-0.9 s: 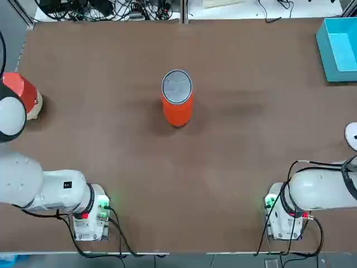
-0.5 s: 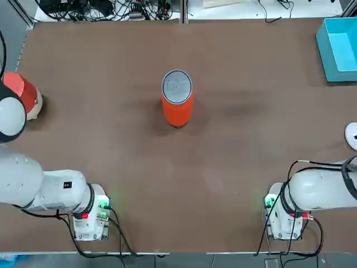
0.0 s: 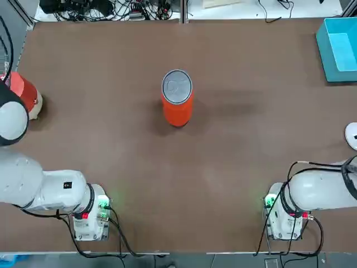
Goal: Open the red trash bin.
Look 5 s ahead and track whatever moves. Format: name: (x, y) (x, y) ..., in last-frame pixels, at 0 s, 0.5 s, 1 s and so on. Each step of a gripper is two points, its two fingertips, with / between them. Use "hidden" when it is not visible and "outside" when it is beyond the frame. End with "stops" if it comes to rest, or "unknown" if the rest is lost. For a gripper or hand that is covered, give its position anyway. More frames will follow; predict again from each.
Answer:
left gripper: outside (120, 23)/(122, 23) (132, 46)/(135, 46) (145, 61)/(148, 61) (156, 67)/(159, 67) (158, 80)/(161, 80) (160, 84)/(162, 84) stops
right gripper: (320, 3)/(322, 3) (282, 13)/(285, 12) (254, 24)/(259, 25) (228, 45)/(232, 46) (205, 75)/(207, 76) (188, 94)/(190, 95) (185, 93)/(187, 94) (184, 93)/(186, 94) (183, 92)/(186, 94) (184, 89)/(186, 90) (189, 72)/(191, 73)

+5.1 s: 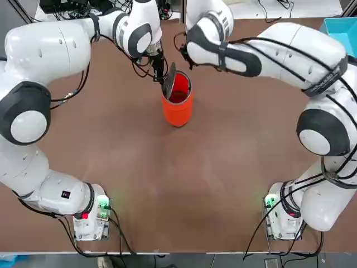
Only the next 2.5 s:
left gripper: (160, 84)/(163, 84) (156, 77)/(159, 77) (137, 59)/(140, 59) (104, 41)/(106, 41) (71, 24)/(73, 24) outside
right gripper: (190, 69)/(192, 70) (211, 36)/(218, 39) (228, 13)/(241, 19) outside outside outside

